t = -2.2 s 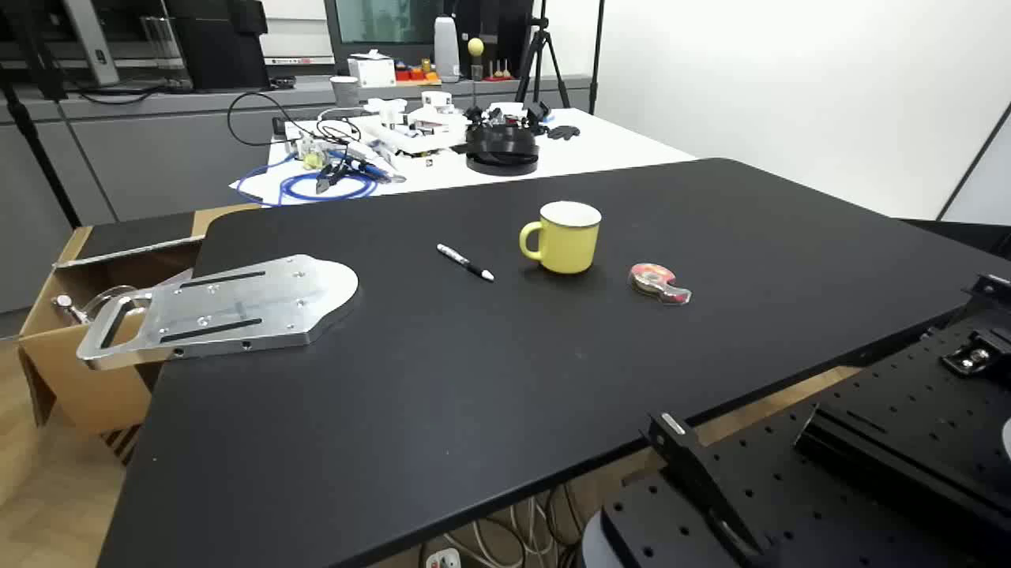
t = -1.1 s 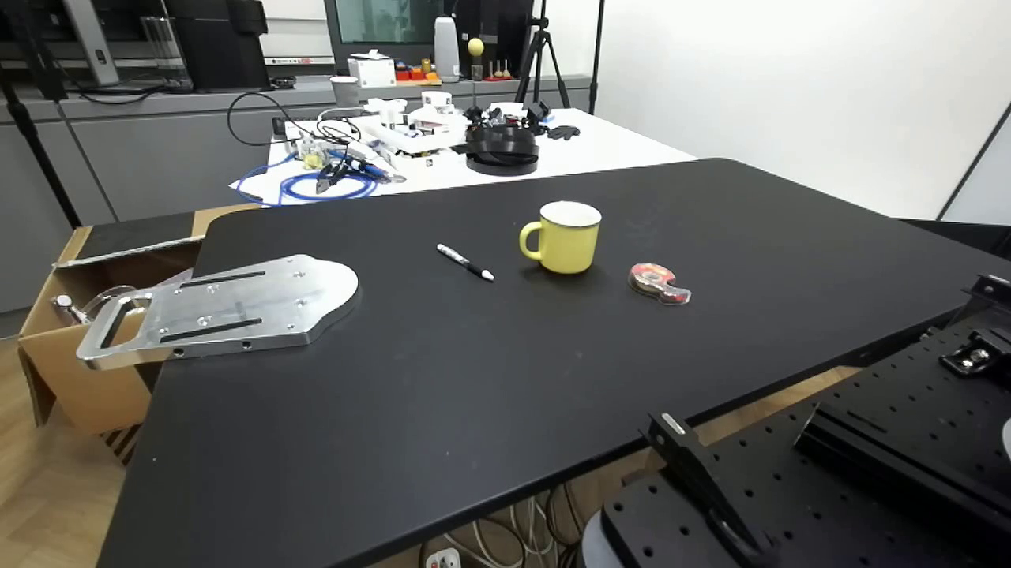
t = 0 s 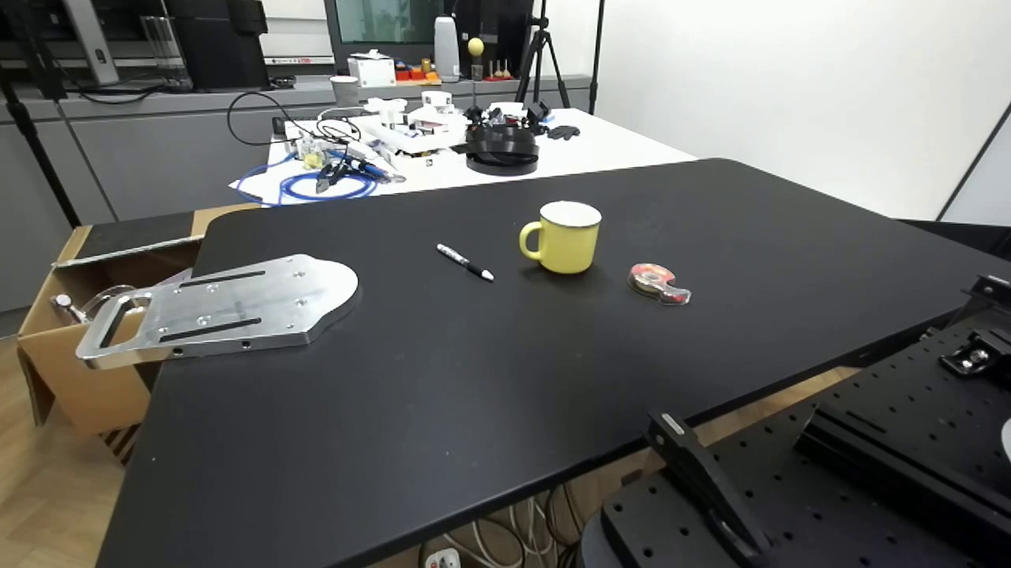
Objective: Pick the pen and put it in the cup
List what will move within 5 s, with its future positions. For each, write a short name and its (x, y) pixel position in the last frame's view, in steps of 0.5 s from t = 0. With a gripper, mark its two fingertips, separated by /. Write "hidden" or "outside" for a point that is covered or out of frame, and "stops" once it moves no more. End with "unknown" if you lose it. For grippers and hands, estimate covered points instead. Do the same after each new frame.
gripper: outside (525, 42)/(468, 37) (522, 41)/(464, 36) (520, 54)/(466, 52) (508, 106)/(460, 109) (491, 148)/(444, 155) (487, 168)/(440, 179) (490, 192)/(444, 205) (488, 210)/(443, 225) (493, 224)/(449, 240) (496, 231)/(452, 247)

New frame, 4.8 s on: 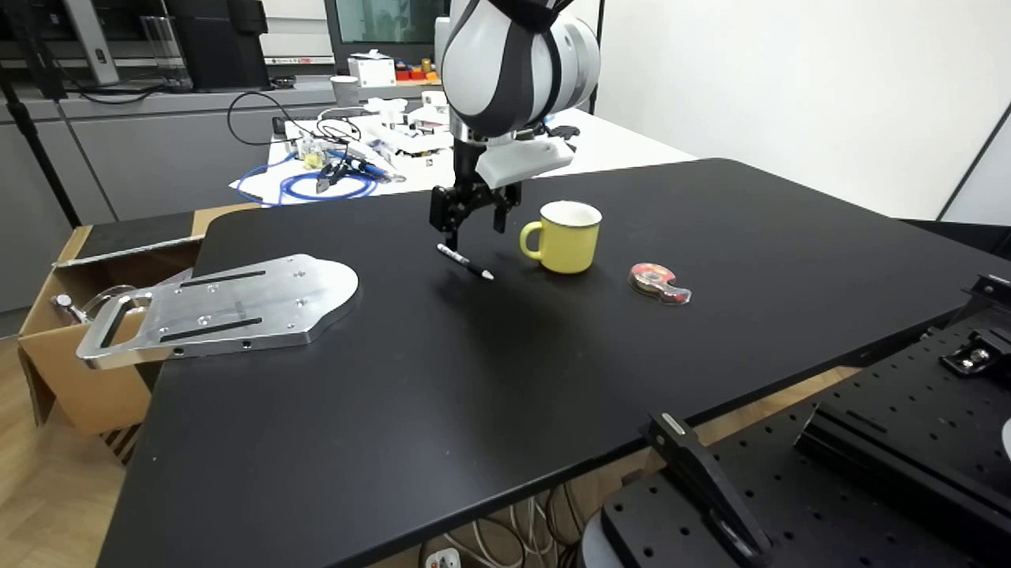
black and white pen: (464, 262) (464, 262) (464, 262) (464, 262) (465, 261) (470, 256) (479, 234) (491, 185) (521, 144) (547, 116) (556, 134)
gripper: (495, 230)/(452, 246) (495, 234)/(452, 250) (492, 239)/(448, 257) (490, 244)/(447, 263) (479, 256)/(456, 267) (471, 258)/(465, 260) (482, 233)/(476, 234) (485, 184)/(479, 185) (525, 154)/(519, 154) (556, 128)/(548, 127) (561, 141)/(553, 139)

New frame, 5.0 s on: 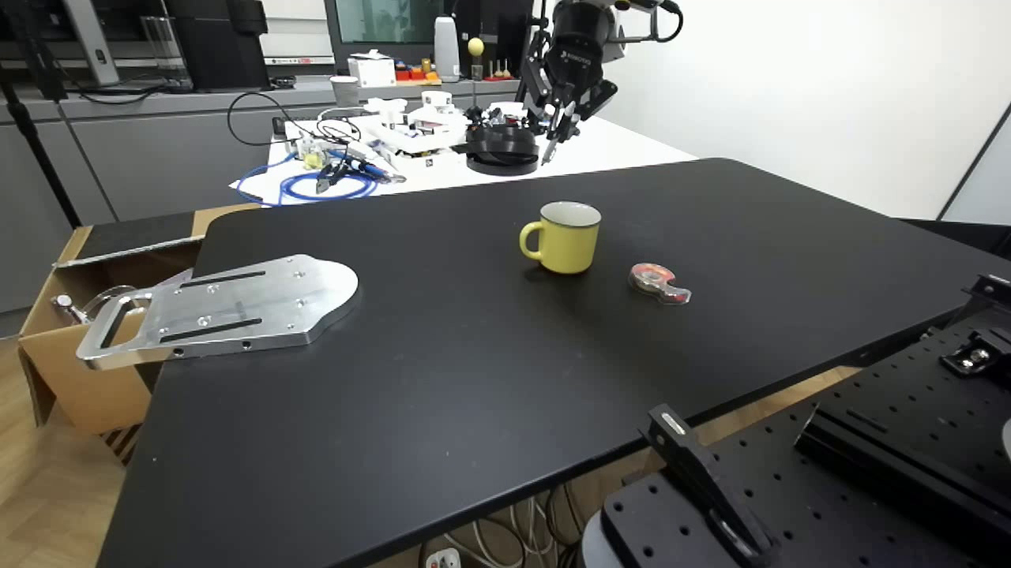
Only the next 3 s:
black and white pen: (556, 134) (567, 152) (570, 168) (570, 183) (570, 240) stops
gripper: (561, 141)/(553, 139) (570, 155)/(562, 152) (578, 175)/(571, 172) (574, 194)/(567, 192) (570, 199)/(544, 188) (550, 160)/(497, 134) (522, 107)/(462, 73)

